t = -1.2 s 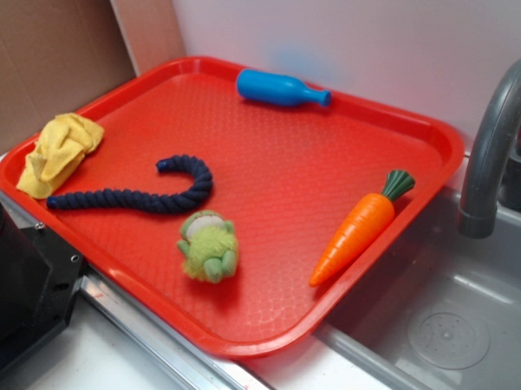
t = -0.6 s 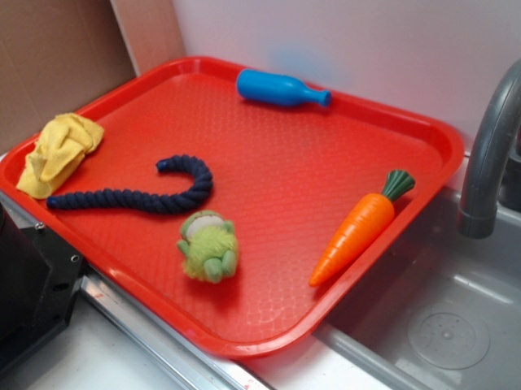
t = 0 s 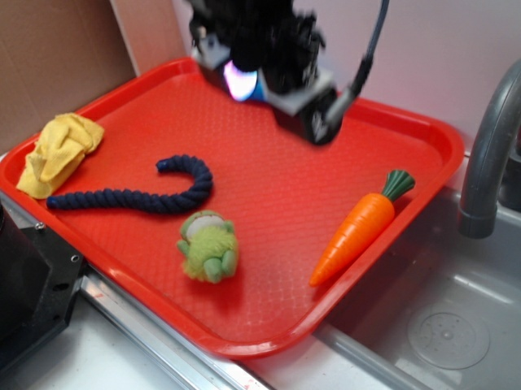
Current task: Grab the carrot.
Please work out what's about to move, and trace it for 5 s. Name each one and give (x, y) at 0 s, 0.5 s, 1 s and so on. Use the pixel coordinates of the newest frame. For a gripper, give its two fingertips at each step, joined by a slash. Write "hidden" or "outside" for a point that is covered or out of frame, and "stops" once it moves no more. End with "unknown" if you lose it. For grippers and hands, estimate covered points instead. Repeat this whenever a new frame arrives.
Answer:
orange toy carrot: (362, 227) (362, 227) (362, 227) (362, 226) (362, 217) (366, 202) (356, 197) (365, 200) (393, 186) (404, 170) (409, 171)
black robot gripper: (230, 91)/(292, 130) (241, 118)/(305, 164) (265, 151)/(328, 200) (305, 189)/(363, 237) (295, 207)/(348, 250) (238, 207)/(281, 252) (227, 188)/(279, 230) (250, 169)/(320, 201) (297, 182)/(361, 210) (309, 165)/(370, 192) (305, 145)/(371, 168)

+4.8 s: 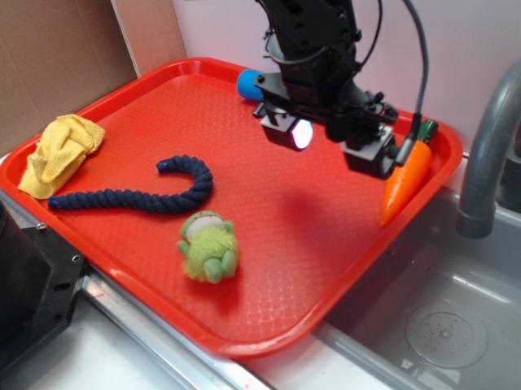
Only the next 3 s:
orange toy carrot: (409, 171) (409, 171) (409, 171) (409, 171) (402, 166) (398, 166) (370, 170)
black robot gripper: (293, 145)/(358, 171) (319, 146)/(385, 165) (324, 151)/(388, 163) (330, 156)/(392, 161) (348, 155)/(409, 154) (359, 154)/(420, 158) (330, 171)/(387, 176)

